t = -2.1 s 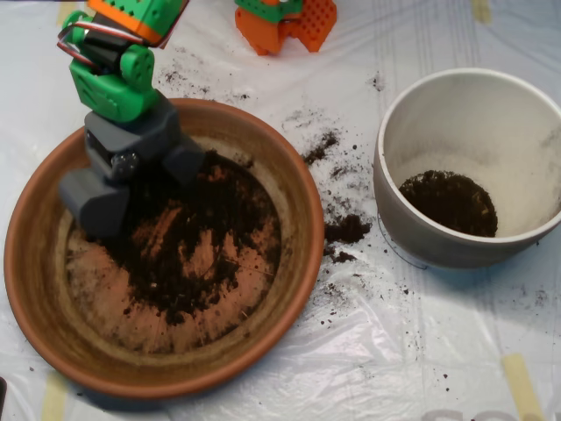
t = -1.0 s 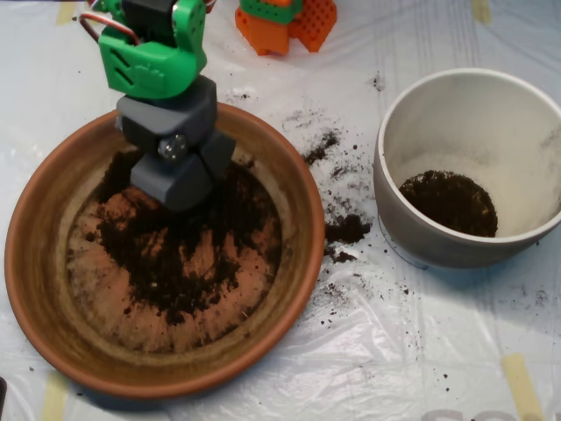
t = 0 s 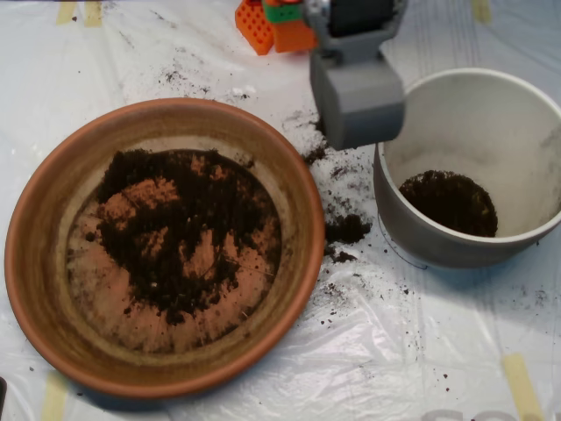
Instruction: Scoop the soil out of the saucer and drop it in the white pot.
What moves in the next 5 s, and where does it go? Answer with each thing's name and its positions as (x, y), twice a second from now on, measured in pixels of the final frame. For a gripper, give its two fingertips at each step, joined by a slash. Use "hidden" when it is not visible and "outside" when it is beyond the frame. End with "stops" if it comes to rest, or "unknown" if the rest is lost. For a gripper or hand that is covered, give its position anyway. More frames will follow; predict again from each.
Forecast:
gripper: (351, 141)/(351, 141) (492, 128)/(492, 128) (490, 138)/(546, 161) (474, 123)/(539, 146) (462, 98)/(538, 120) (381, 121)/(418, 154) (275, 160)/(261, 217) (242, 172)/(202, 251) (209, 197)/(156, 286) (209, 192)/(159, 289) (201, 205)/(157, 306)

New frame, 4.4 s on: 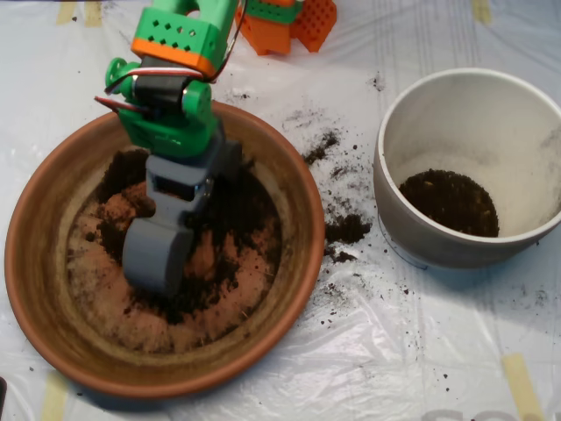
gripper: (206, 195)/(154, 291) (201, 205)/(156, 306) (196, 214)/(160, 299) (197, 214)/(171, 277) (198, 200)/(194, 210) (214, 192)/(214, 193) (238, 195)/(238, 195) (314, 161)/(315, 161) (446, 119)/(446, 119) (464, 125)/(531, 144) (467, 123)/(542, 148)

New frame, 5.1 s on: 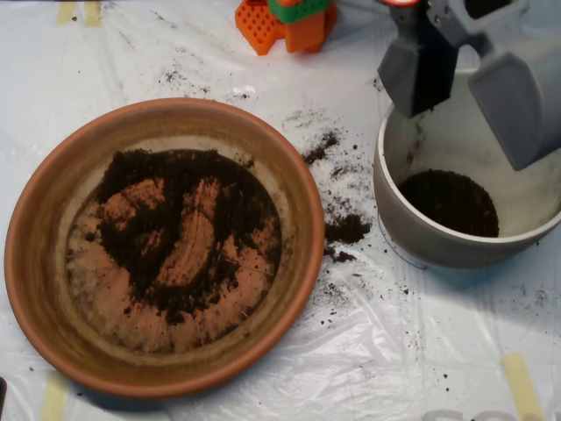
gripper: (455, 117)/(538, 147) (336, 129)/(369, 182) (269, 170)/(272, 250) (241, 185)/(196, 278) (240, 194)/(201, 296) (232, 204)/(195, 304) (221, 222)/(196, 288) (240, 209)/(235, 244) (222, 199)/(221, 200) (256, 182)/(256, 183) (307, 148)/(307, 148)

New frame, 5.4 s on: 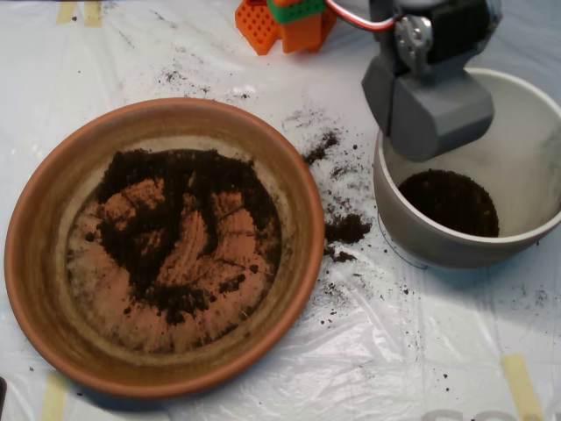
gripper: (421, 143)/(422, 143) (470, 130)/(505, 149) (464, 129)/(521, 157) (445, 123)/(518, 165) (313, 131)/(327, 180) (237, 154)/(201, 219) (203, 155)/(141, 229) (190, 170)/(127, 256) (175, 184)/(113, 274) (184, 187)/(137, 279) (187, 196)/(155, 267)

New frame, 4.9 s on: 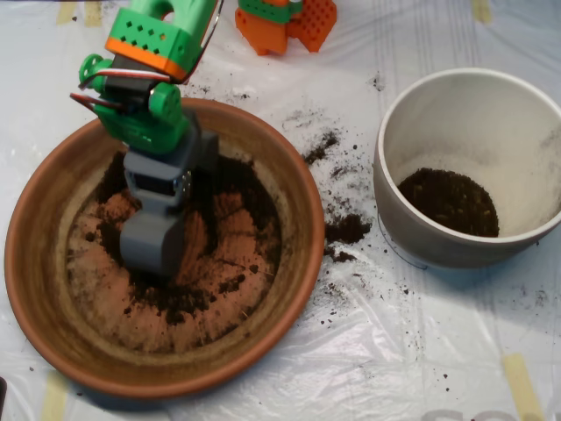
gripper: (189, 192)/(156, 268) (175, 204)/(154, 247) (172, 192)/(160, 212) (209, 182)/(209, 182) (263, 168)/(263, 168) (366, 145)/(366, 145) (476, 118)/(500, 131) (469, 124)/(539, 160) (445, 124)/(510, 168) (280, 152)/(259, 214) (193, 181)/(143, 244)

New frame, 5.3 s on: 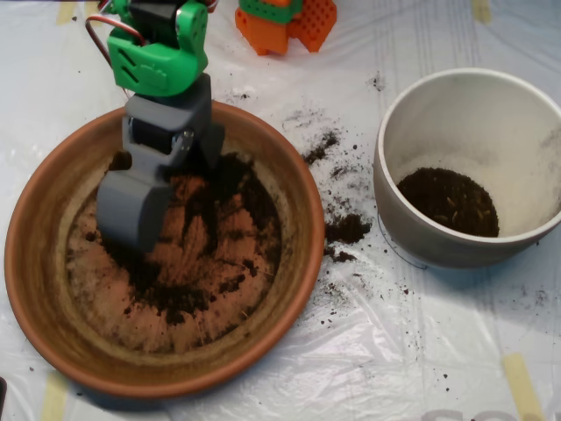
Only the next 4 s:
gripper: (184, 181)/(133, 243) (169, 183)/(107, 249) (140, 206)/(89, 258) (158, 204)/(127, 237) (193, 187)/(193, 187) (237, 173)/(237, 173) (305, 143)/(305, 143) (396, 119)/(396, 119) (492, 114)/(504, 119)

